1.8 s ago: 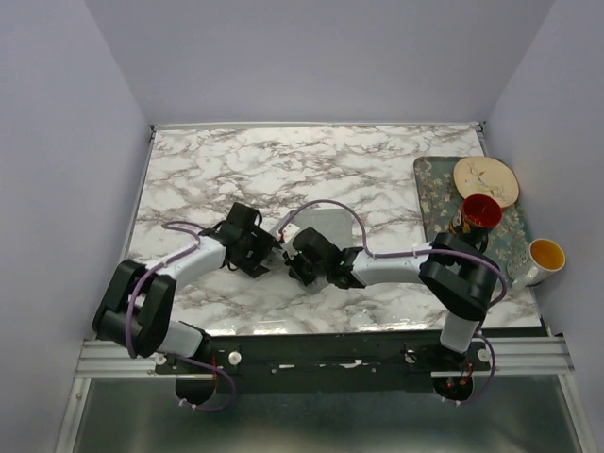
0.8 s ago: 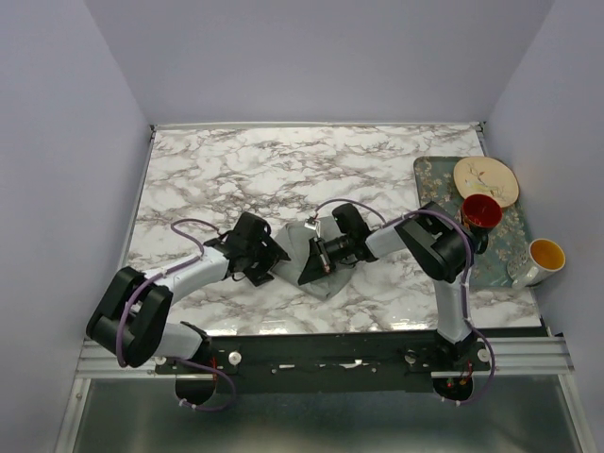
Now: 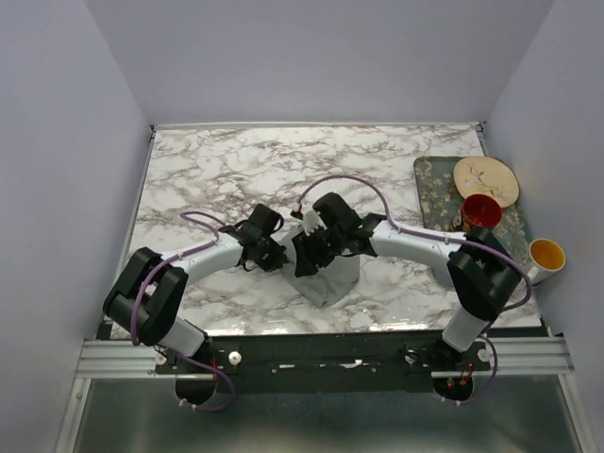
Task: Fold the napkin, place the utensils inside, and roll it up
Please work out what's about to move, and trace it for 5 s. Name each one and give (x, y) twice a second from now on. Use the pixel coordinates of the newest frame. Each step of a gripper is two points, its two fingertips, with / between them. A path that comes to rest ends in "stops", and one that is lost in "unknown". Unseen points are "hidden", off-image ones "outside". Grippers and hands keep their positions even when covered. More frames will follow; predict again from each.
gray cloth napkin: (322, 265) (322, 264) (321, 264) (319, 264) (310, 268) (308, 267) (307, 268) (310, 263) (310, 259) stops
robot's left gripper: (285, 262)/(285, 262) (283, 266)/(283, 266) (283, 266)/(283, 266) (276, 272)/(286, 260) (268, 265)/(283, 251) (269, 279)/(283, 267) (270, 288)/(283, 275) (280, 277)/(283, 274) (280, 274)/(282, 272) (280, 274)/(281, 272) (270, 276)/(277, 267)
robot's right gripper: (296, 274)/(306, 266) (293, 285)/(304, 275) (287, 291)/(300, 279) (294, 283)/(294, 283) (292, 287)/(292, 287) (290, 288)/(290, 288) (290, 287)/(291, 287) (297, 274)/(307, 267) (292, 279)/(297, 271) (290, 287)/(297, 275) (289, 278)/(291, 274)

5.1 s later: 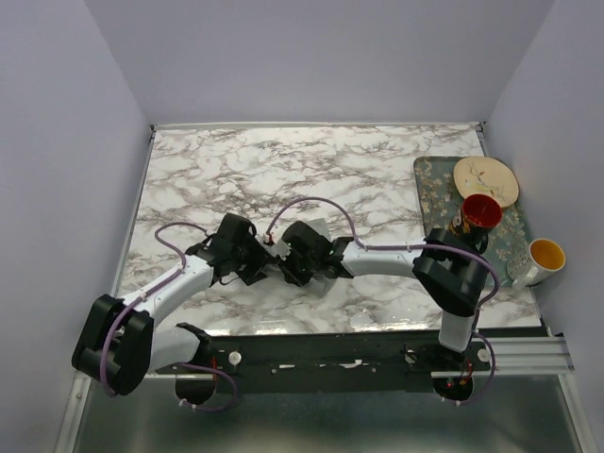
gray cloth napkin: (306, 258) (302, 267) (304, 272) (304, 272) (308, 270) (311, 271) stops
robot's left gripper: (266, 274)/(277, 262) (264, 272)/(277, 259) (268, 285)/(281, 271) (269, 292)/(282, 279) (279, 281)/(282, 277) (282, 276)/(283, 274) (282, 276)/(283, 274) (281, 276)/(283, 274) (275, 273)/(285, 262) (271, 271)/(283, 260) (276, 283)/(291, 271)
robot's right gripper: (288, 279)/(290, 276) (288, 286)/(289, 285) (292, 288)/(293, 288) (291, 286)/(293, 286) (293, 282)/(296, 282) (290, 278)/(297, 271) (292, 280)/(297, 275) (288, 287)/(297, 278) (290, 281)/(290, 281) (295, 284)/(295, 284) (299, 284)/(299, 284)

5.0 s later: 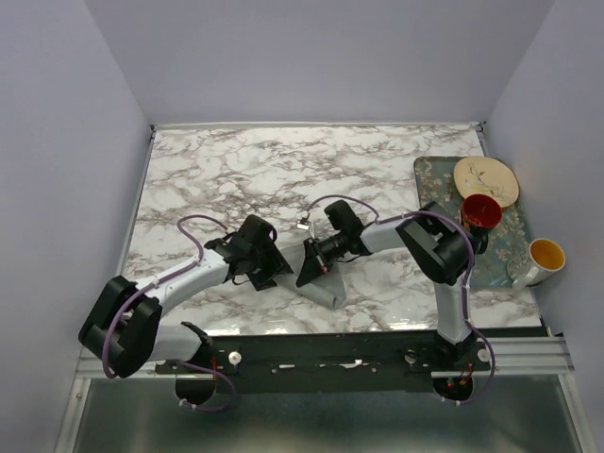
gray cloth napkin: (313, 272) (311, 264) (311, 257) (313, 257) (315, 258) (316, 260) (316, 260) (316, 260) (316, 262) (321, 259) (324, 260)
robot's left gripper: (276, 283)/(291, 271) (273, 261)/(285, 251) (274, 272)/(289, 257) (278, 263)/(284, 257) (284, 257)/(284, 257) (286, 260)/(286, 260) (286, 261)/(286, 261) (285, 262)/(285, 262) (274, 255)/(289, 241) (281, 270)/(298, 256) (292, 261)/(296, 258)
robot's right gripper: (299, 284)/(299, 284) (299, 271)/(299, 271) (298, 264)/(298, 264) (300, 263)/(300, 263) (297, 267)/(303, 261) (290, 261)/(302, 253) (293, 268)/(301, 263) (292, 270)/(301, 264) (300, 266)/(300, 266) (306, 267)/(306, 267) (309, 266)/(309, 266)

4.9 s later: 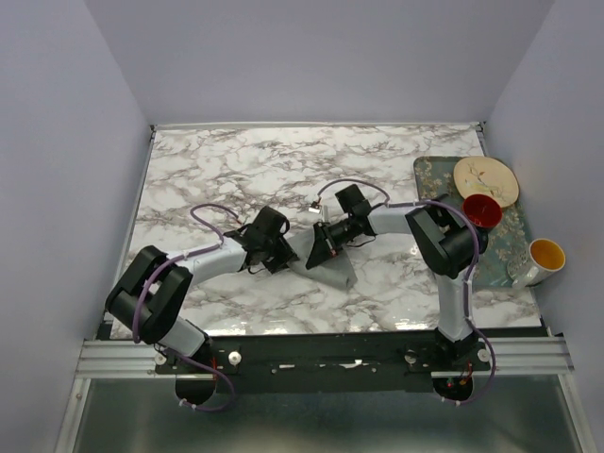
robot's left gripper: (288, 264)/(296, 258) (297, 257)/(298, 255) (296, 259)/(298, 258) (295, 261)/(297, 259) (291, 257)/(292, 255) (279, 258)/(290, 246) (272, 261)/(288, 247) (281, 265)/(297, 251) (289, 257)/(296, 250) stops
robot's right gripper: (308, 267)/(308, 267) (313, 257)/(321, 252) (305, 270)/(310, 266) (304, 275)/(313, 267) (304, 265)/(310, 260) (303, 262)/(303, 262) (305, 262)/(305, 262) (305, 263)/(305, 263) (310, 259)/(315, 258) (307, 264)/(314, 257) (305, 271)/(313, 263)

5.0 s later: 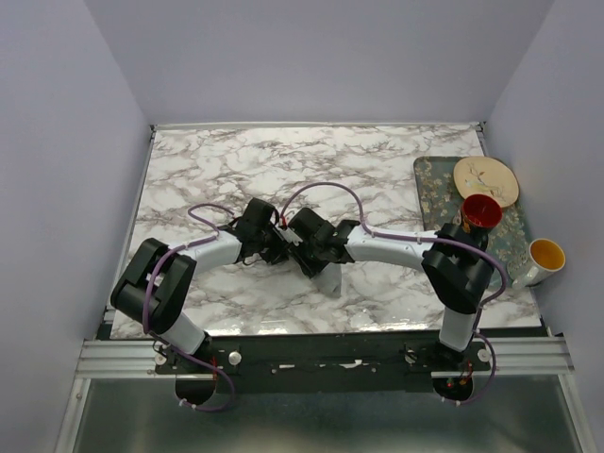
gray cloth napkin: (319, 263) (317, 260) (314, 255) (317, 258) (320, 258) (318, 258) (314, 252) (309, 251) (308, 257) stops
robot's left gripper: (291, 255)/(295, 251) (288, 255)/(294, 249) (279, 247)/(294, 235) (285, 256)/(302, 245) (292, 254)/(299, 249) (293, 253)/(299, 248) (284, 254)/(295, 245) (269, 247)/(284, 237) (270, 253)/(288, 240) (274, 257)/(290, 246) (276, 257)/(288, 248)
robot's right gripper: (305, 271)/(312, 264) (304, 267)/(309, 262) (305, 257)/(305, 257) (309, 259)/(310, 259) (312, 254)/(321, 250) (310, 266)/(320, 257) (308, 257)/(314, 250) (305, 253)/(305, 252) (305, 255)/(306, 255) (307, 252)/(313, 250) (300, 262)/(305, 255)

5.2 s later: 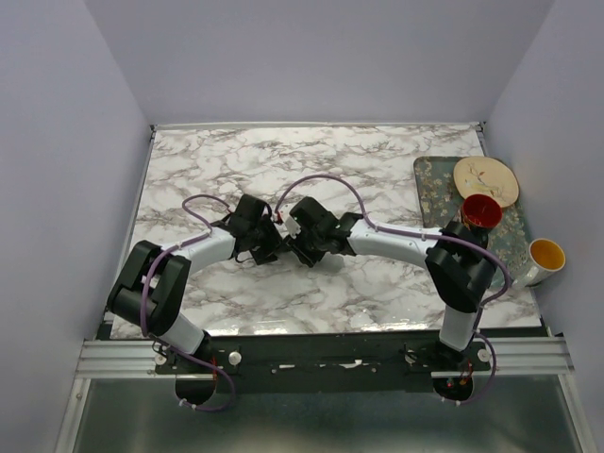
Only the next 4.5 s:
gray cloth napkin: (310, 257) (310, 249) (311, 242) (311, 235) (316, 240) (319, 243) (321, 239) (322, 236) (321, 232) (321, 229)
robot's left gripper: (276, 257)/(288, 248) (275, 254)/(289, 243) (259, 243)/(275, 231) (270, 242)/(284, 233) (285, 241)/(297, 233) (287, 238)/(300, 230) (289, 233)/(302, 224) (291, 230)/(303, 222) (282, 225)/(294, 217) (264, 218)/(278, 210)
robot's right gripper: (302, 259)/(309, 251) (301, 260)/(310, 246) (305, 247)/(308, 244) (311, 241)/(313, 241) (312, 243)/(318, 243) (317, 240)/(329, 234) (312, 249)/(323, 239) (316, 246)/(328, 234) (320, 242)/(329, 234) (327, 232)/(337, 227)

